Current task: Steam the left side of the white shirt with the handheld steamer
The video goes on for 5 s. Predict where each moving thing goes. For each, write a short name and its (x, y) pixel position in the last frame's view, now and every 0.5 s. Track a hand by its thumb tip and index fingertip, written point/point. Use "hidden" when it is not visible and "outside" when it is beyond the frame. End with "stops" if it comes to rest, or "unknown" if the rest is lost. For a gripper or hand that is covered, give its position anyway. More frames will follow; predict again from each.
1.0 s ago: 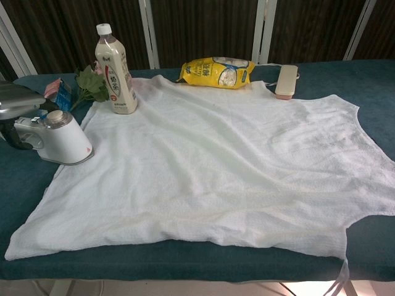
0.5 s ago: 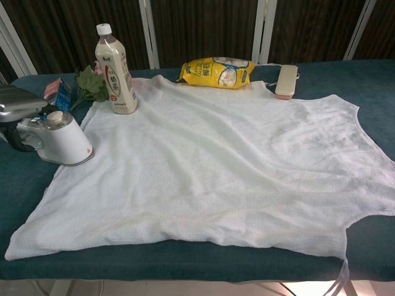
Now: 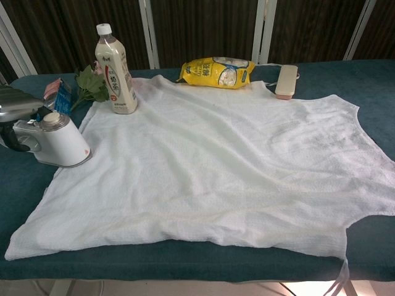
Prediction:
white handheld steamer: (52, 140) (50, 143) (49, 147) (49, 147) (49, 147) (50, 147) (54, 147) (60, 139) (70, 117) (112, 121) (131, 132)
five-fingered robot hand: (28, 149)/(52, 114) (30, 152)/(49, 118) (31, 150)/(46, 123) (32, 149)/(44, 124) (32, 148)/(44, 124) (33, 149)/(45, 125) (40, 152)/(49, 128) (48, 145)/(54, 121) (59, 124)/(61, 98) (105, 126)/(105, 102) (123, 134)/(125, 112)

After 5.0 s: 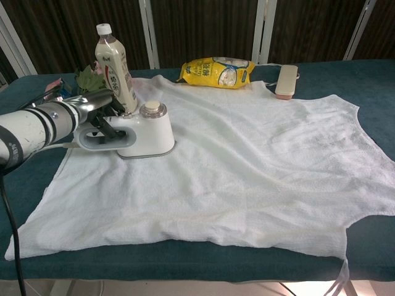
white handheld steamer: (131, 132) (106, 120) (113, 132) (131, 156) (130, 130) (140, 125) (149, 148) (129, 155) (85, 130) (71, 143) (68, 145)
five-fingered robot hand: (123, 134)/(125, 112) (98, 120)/(98, 100) (104, 134)/(106, 113) (121, 159)/(125, 137) (122, 132)/(122, 110) (132, 129)/(131, 108) (141, 152)/(143, 128) (120, 158)/(125, 131) (76, 134)/(79, 108) (59, 147)/(64, 121) (57, 155)/(73, 104)

